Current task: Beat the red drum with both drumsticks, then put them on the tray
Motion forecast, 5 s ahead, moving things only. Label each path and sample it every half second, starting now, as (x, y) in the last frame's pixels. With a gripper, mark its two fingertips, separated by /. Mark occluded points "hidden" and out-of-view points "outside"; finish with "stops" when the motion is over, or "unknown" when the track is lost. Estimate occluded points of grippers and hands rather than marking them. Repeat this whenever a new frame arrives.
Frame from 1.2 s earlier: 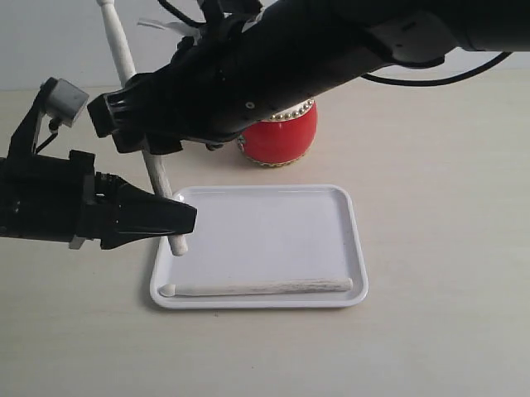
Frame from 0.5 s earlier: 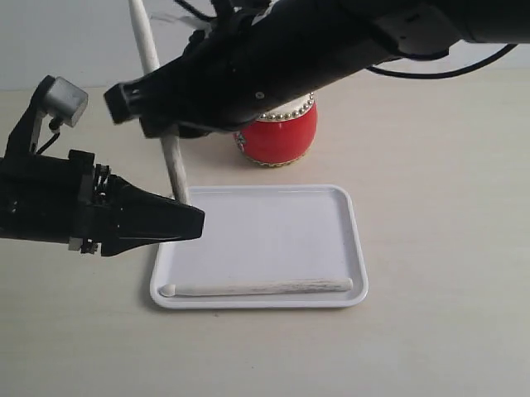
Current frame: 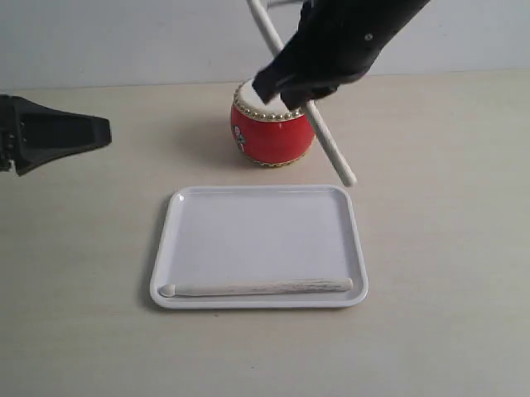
white wooden drumstick: (298, 82) (275, 216) (265, 262) (257, 254) stops
robot's left gripper: (119, 138)/(119, 138) (90, 119)/(91, 119) (90, 119)/(90, 119) (90, 120)/(91, 120) outside outside outside outside outside outside outside
robot's right gripper: (284, 103)/(296, 96) (274, 257)/(275, 242) (269, 269)/(269, 255) (272, 259)/(274, 245) (342, 149)/(342, 148) (430, 183)/(430, 183) (452, 167)/(453, 167) stops

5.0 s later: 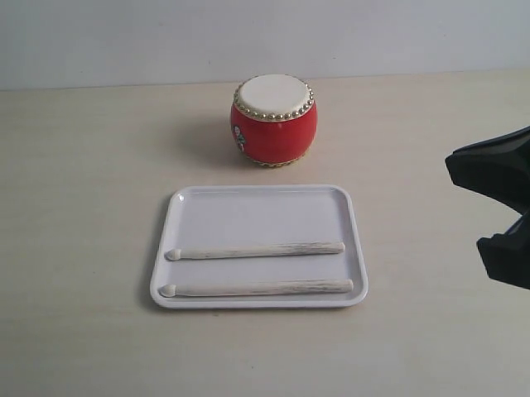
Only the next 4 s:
robot's right gripper: (450, 170)/(451, 169) (450, 170)/(451, 169) (450, 170)/(451, 169) outside outside outside outside stops

